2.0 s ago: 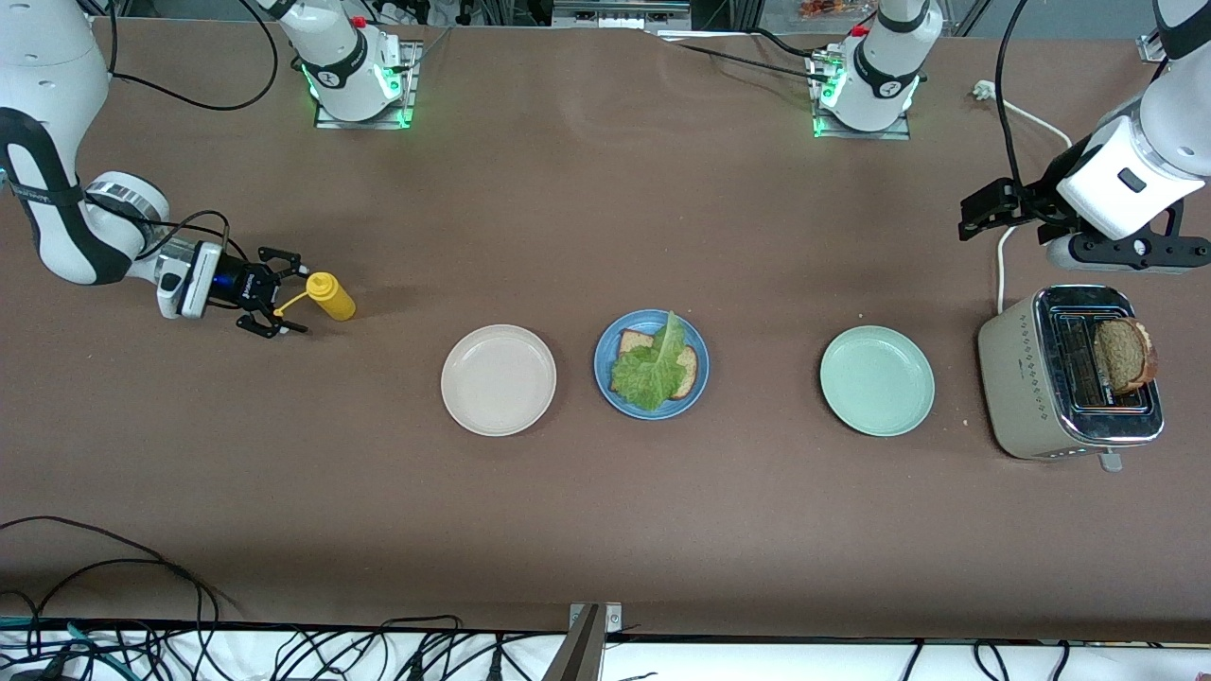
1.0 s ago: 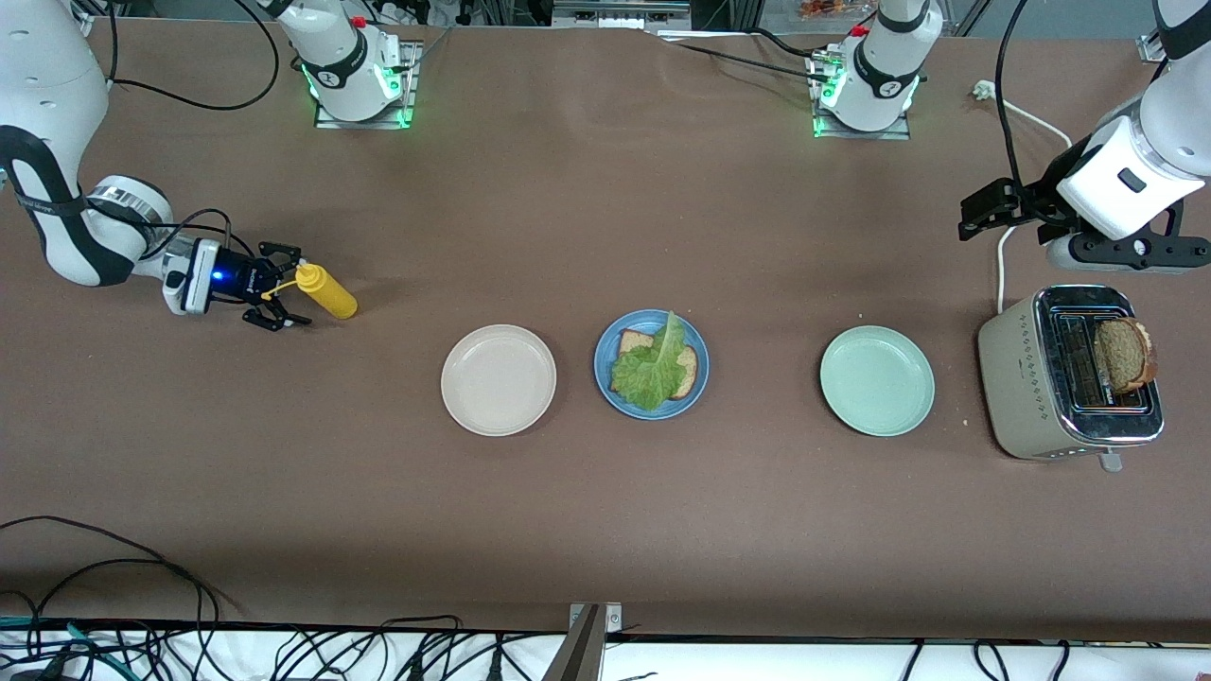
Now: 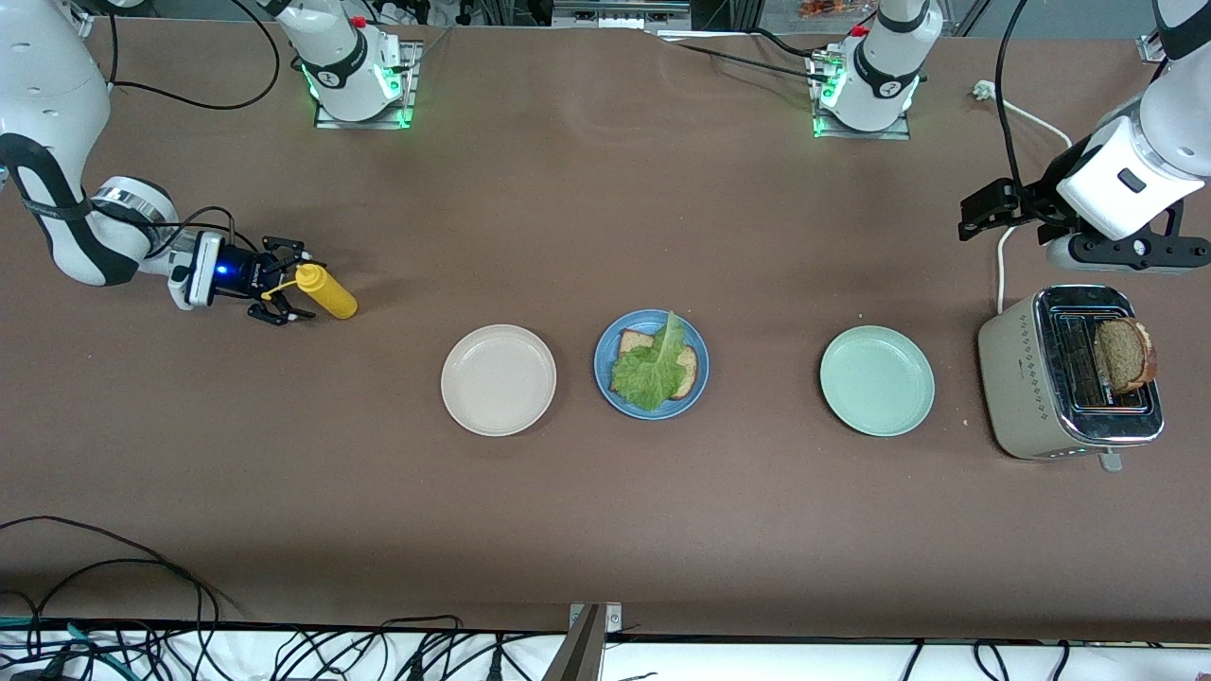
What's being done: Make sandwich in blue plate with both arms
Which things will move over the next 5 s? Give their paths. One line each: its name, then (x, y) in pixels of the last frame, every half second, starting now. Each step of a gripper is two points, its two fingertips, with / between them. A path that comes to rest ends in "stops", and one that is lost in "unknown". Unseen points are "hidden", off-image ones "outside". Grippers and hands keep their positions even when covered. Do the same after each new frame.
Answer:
yellow mustard bottle: (325, 289) (325, 289) (324, 292) (322, 297) (311, 314) (307, 332) (328, 334) (358, 329) (388, 324) (462, 295) (511, 271)
robot's right gripper: (314, 313)/(325, 267) (322, 313)/(333, 266) (333, 314)/(341, 275) (341, 304)/(344, 287) (322, 322)/(323, 316) (322, 339)/(323, 333) (347, 341)/(350, 336) (356, 332)/(360, 327) (381, 318)/(386, 314) (448, 295)/(453, 290) (518, 283)/(521, 279)

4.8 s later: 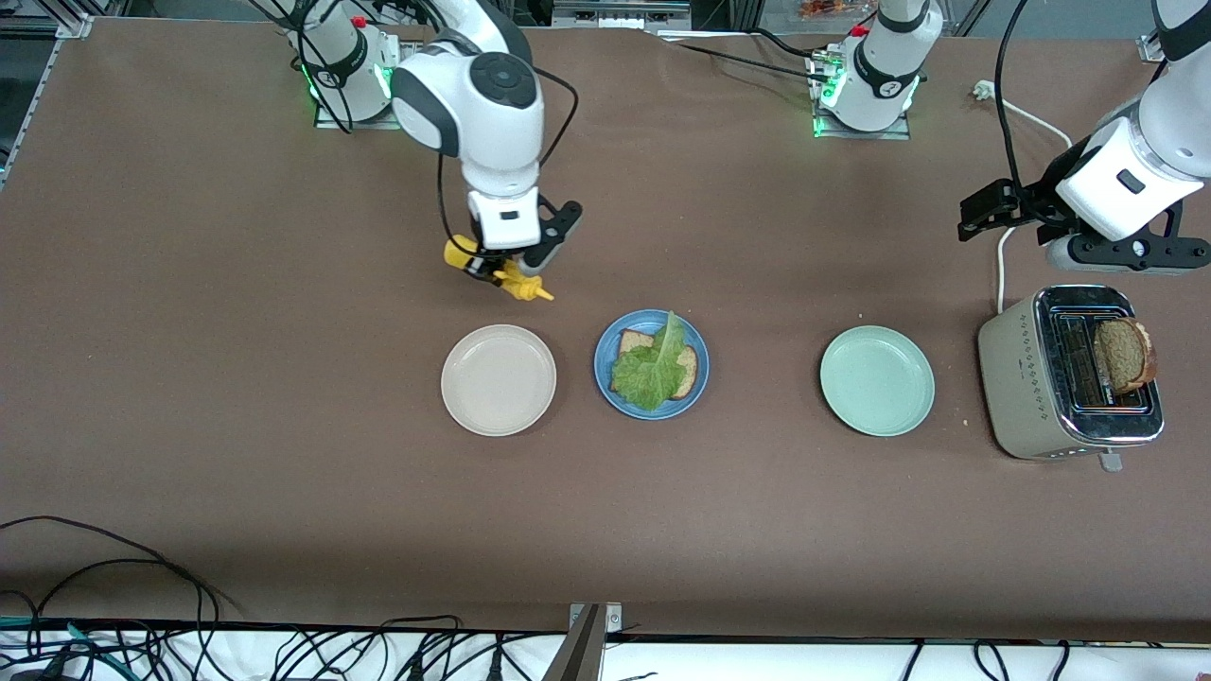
yellow mustard bottle: (492, 269) (550, 277) (556, 303) (549, 319) (542, 324) (538, 326) (531, 327) (483, 328) (405, 331) (324, 325) (301, 306)
robot's left gripper: (963, 232)/(1036, 236) (963, 232)/(1036, 236) (963, 233)/(1036, 236) (964, 233)/(1037, 237) (964, 233)/(1037, 237) (965, 233)/(1038, 237) (965, 233)/(1038, 237) (977, 236)/(1053, 237) (1002, 243)/(1080, 241) (1063, 262)/(1137, 251) (1138, 310)/(1209, 307)
robot's right gripper: (496, 284)/(500, 279) (552, 291)/(554, 287) (560, 314)/(560, 309) (547, 333)/(547, 328) (542, 334)/(541, 329) (543, 340)/(542, 335) (534, 341)/(533, 336) (497, 322)/(499, 316) (401, 333)/(405, 326) (318, 321)/(320, 314) (317, 309)/(318, 302)

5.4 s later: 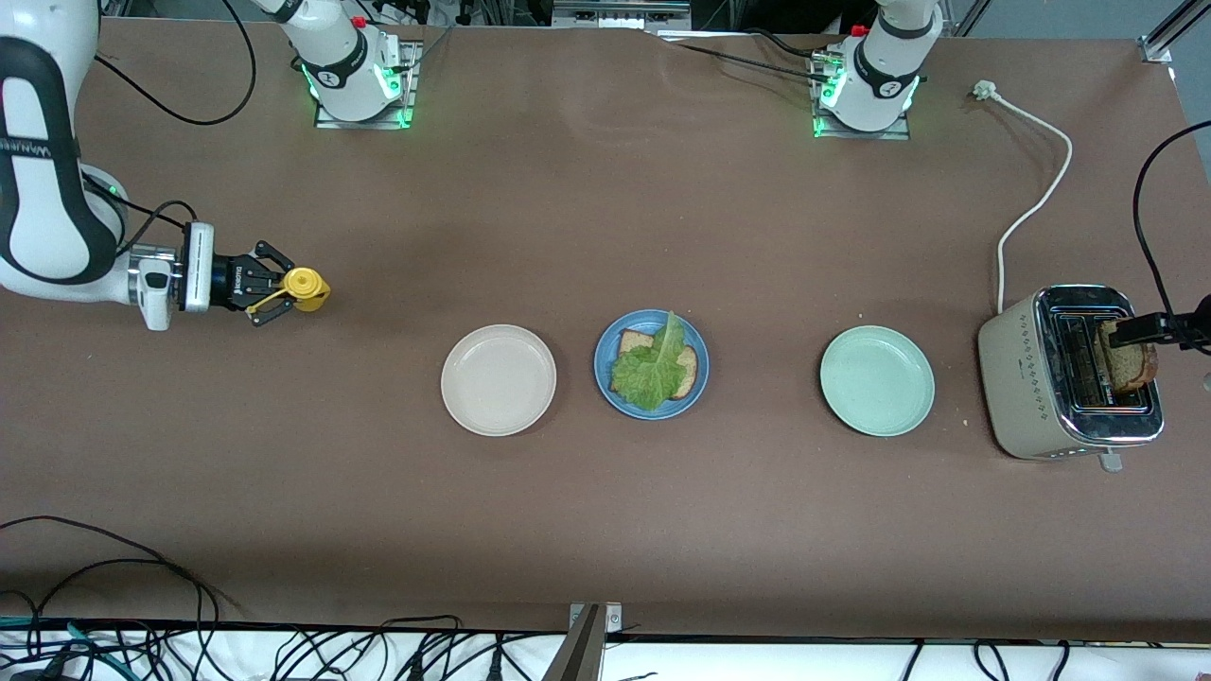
toasted bread slice: (1124, 356) (1124, 356) (1129, 356) (1135, 335) (1023, 343) (888, 357) (754, 371) (710, 366) (680, 359) (658, 355) (655, 360)
robot's left gripper: (1115, 340)/(1180, 341) (1113, 349)/(1154, 351) (1130, 348)/(1139, 349) (1157, 321)/(1164, 322) (1080, 318)/(1087, 321) (899, 330)/(904, 333) (770, 360)/(773, 362) (685, 375)/(688, 376) (672, 355)/(674, 356) (679, 351)/(681, 351) (675, 350)/(684, 355)
robot's right gripper: (324, 292)/(324, 286) (327, 278)/(327, 273) (326, 279)/(326, 273) (326, 288)/(326, 283) (326, 290)/(325, 285) (321, 307)/(320, 271) (305, 317)/(305, 270) (284, 307)/(283, 260) (237, 308)/(232, 259) (182, 314)/(172, 259) (118, 298)/(115, 237)

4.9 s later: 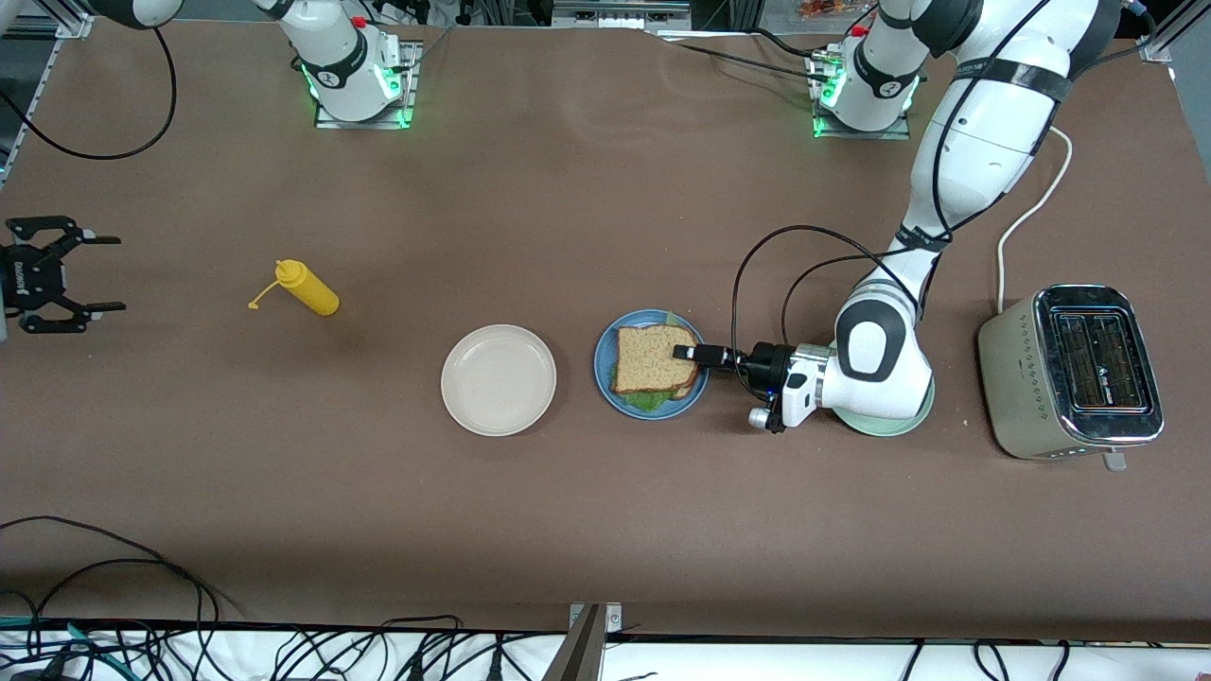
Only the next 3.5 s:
robot's left gripper: (675, 351)/(682, 354) (683, 363)/(703, 376) (712, 364)/(742, 385) (792, 375)/(838, 392) (892, 345)/(955, 352) (967, 244)/(1043, 249) (954, 216)/(1029, 221) (957, 215)/(1032, 220)
robot's right gripper: (125, 302)/(121, 242) (98, 274)/(114, 215) (85, 252)/(144, 208) (131, 253)/(205, 238) (137, 243)/(210, 234) (132, 225)/(206, 223) (132, 223)/(205, 227) (105, 221)/(178, 229)

